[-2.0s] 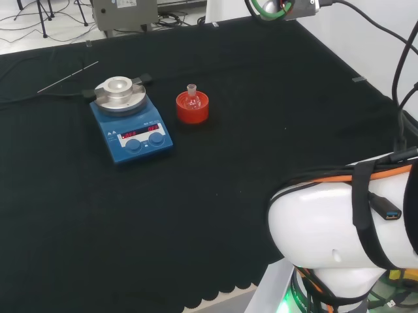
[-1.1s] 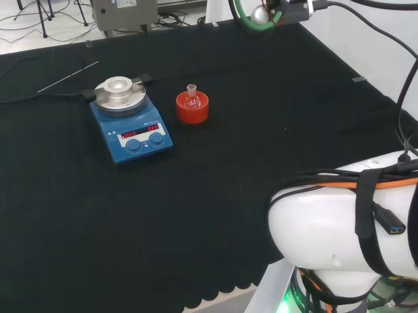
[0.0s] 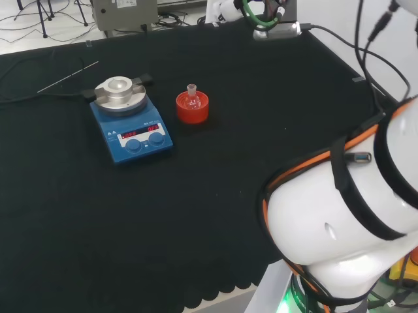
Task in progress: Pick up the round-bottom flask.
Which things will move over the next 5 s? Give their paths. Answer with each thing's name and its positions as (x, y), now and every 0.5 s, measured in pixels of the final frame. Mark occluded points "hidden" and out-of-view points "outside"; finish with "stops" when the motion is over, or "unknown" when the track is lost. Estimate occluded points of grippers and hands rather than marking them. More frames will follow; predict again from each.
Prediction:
robot's hand: outside (221, 2) (220, 3) (210, 26) (206, 41) (205, 62) (206, 74) (203, 82) (195, 85) (192, 84) (191, 86)

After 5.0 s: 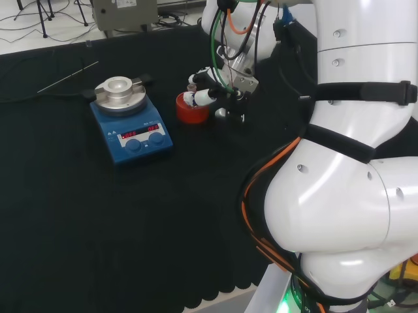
robot's hand: (191, 86) (193, 89) (194, 88) (196, 90) (192, 89) (195, 92) (200, 86) (192, 84) (187, 87) stops

